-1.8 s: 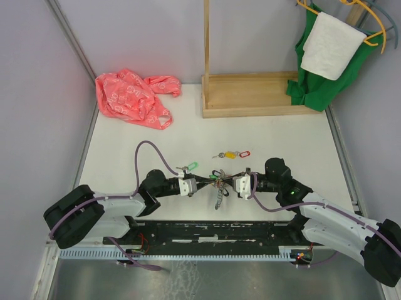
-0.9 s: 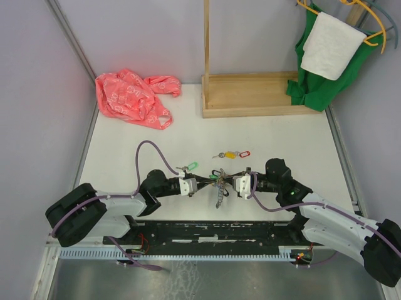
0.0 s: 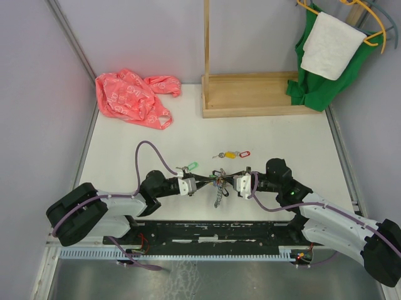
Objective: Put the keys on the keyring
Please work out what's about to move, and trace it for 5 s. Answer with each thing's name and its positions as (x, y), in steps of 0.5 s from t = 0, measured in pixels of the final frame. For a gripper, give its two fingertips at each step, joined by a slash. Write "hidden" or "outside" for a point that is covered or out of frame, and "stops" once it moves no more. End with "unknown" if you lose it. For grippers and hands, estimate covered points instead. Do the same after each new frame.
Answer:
robot's left gripper: (217, 178)/(217, 178) (216, 179)/(216, 179) (217, 179)/(217, 179) (217, 180)/(217, 180) (217, 180)/(217, 180) (217, 180)/(217, 180) (218, 179)/(218, 179) (214, 179)/(214, 179) (214, 180)/(214, 180) (216, 176)/(216, 177) (211, 172)/(212, 180)

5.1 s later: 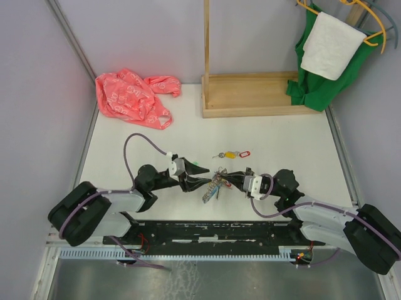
keyring with tagged keys and blue handle: (216, 186) (216, 185) (216, 186) (215, 189) (213, 191) (212, 191) (212, 191) (212, 191) (211, 190) (210, 190) (208, 195)
robot's left gripper: (210, 171)/(211, 179) (212, 178)/(214, 186) (212, 189)/(214, 195) (207, 177)/(210, 183) (217, 181)/(217, 185) (220, 185)/(220, 188) (222, 187)/(222, 187) (223, 186)/(223, 186) (219, 185)/(219, 185) stops
robot's right gripper: (219, 174)/(219, 174) (217, 177)/(217, 177) (218, 178)/(218, 178) (221, 183)/(221, 183) (222, 186)/(222, 186) (222, 187)/(222, 187) (222, 188)/(222, 188) (224, 187)/(224, 186) (225, 188)/(225, 183) (224, 187)/(225, 181) (222, 185)/(223, 180)

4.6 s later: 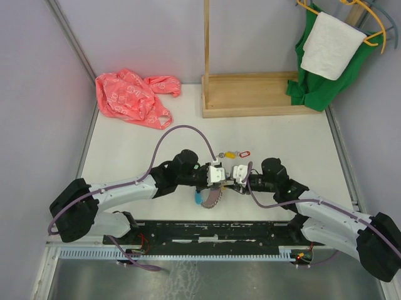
robot's left gripper: (221, 184)/(221, 184) (220, 183)/(220, 183) (212, 188)/(213, 190) (212, 193)/(213, 196) (214, 196)/(215, 198) (215, 196)/(216, 198) (216, 198)/(217, 199) (215, 197)/(215, 198) (214, 198)/(214, 199) (214, 199)/(214, 199) (209, 187)/(211, 190)
robot's right gripper: (224, 186)/(224, 179) (222, 186)/(223, 180) (226, 193)/(227, 188) (223, 196)/(224, 192) (223, 192)/(225, 191) (221, 192)/(225, 192) (220, 193)/(223, 193) (219, 194)/(222, 194) (217, 192)/(220, 192) (220, 192)/(224, 192) (222, 196)/(225, 189)

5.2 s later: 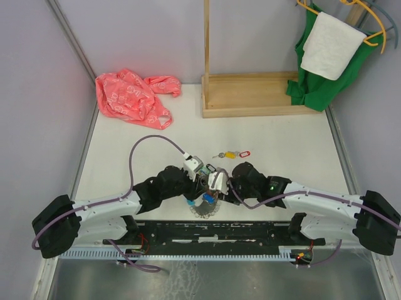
keyring with tagged keys and blue handle: (205, 196) (204, 195) (204, 195) (204, 195) (204, 193) (205, 189) (208, 187) (212, 186) stops
robot's left gripper: (204, 186)/(207, 189) (189, 187)/(192, 188) (189, 190)/(191, 190) (191, 191)/(193, 192) (195, 189)/(196, 189) (203, 182)/(205, 185) (210, 176)/(211, 180) (216, 177)/(216, 180) (215, 176)/(215, 181) (215, 172)/(216, 179) (218, 176)/(218, 177)
robot's right gripper: (223, 198)/(224, 189) (221, 197)/(218, 191) (219, 200)/(216, 196) (219, 200)/(217, 197) (219, 197)/(219, 197) (216, 188)/(216, 188) (219, 180)/(219, 180) (220, 176)/(220, 176) stops

